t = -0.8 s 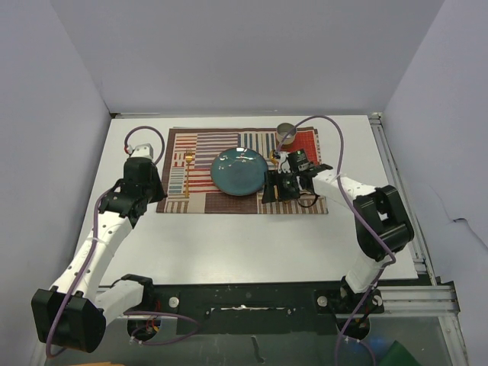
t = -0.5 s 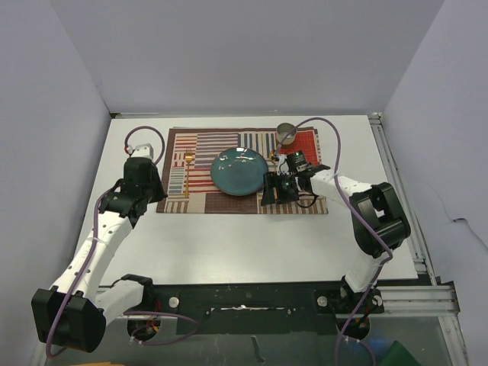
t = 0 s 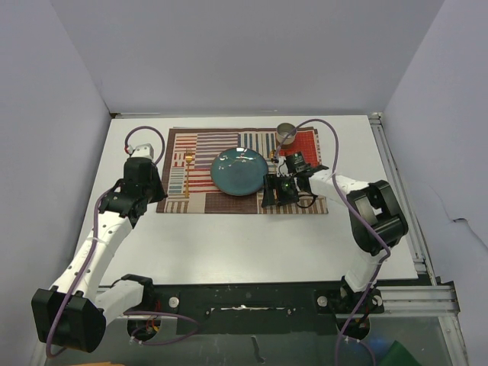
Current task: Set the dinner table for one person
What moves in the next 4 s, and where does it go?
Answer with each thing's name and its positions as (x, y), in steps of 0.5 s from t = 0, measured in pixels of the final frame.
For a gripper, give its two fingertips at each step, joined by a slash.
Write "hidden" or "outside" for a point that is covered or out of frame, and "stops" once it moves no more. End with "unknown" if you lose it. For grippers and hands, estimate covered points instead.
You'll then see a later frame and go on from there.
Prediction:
robot's right gripper: (263, 206)/(278, 204) (264, 206)/(279, 204) (265, 206)/(280, 204) (266, 205)/(282, 203) (267, 205)/(282, 203) (268, 204)/(284, 202) (269, 204)/(284, 201) (279, 174)/(301, 171) (293, 176)/(318, 176)

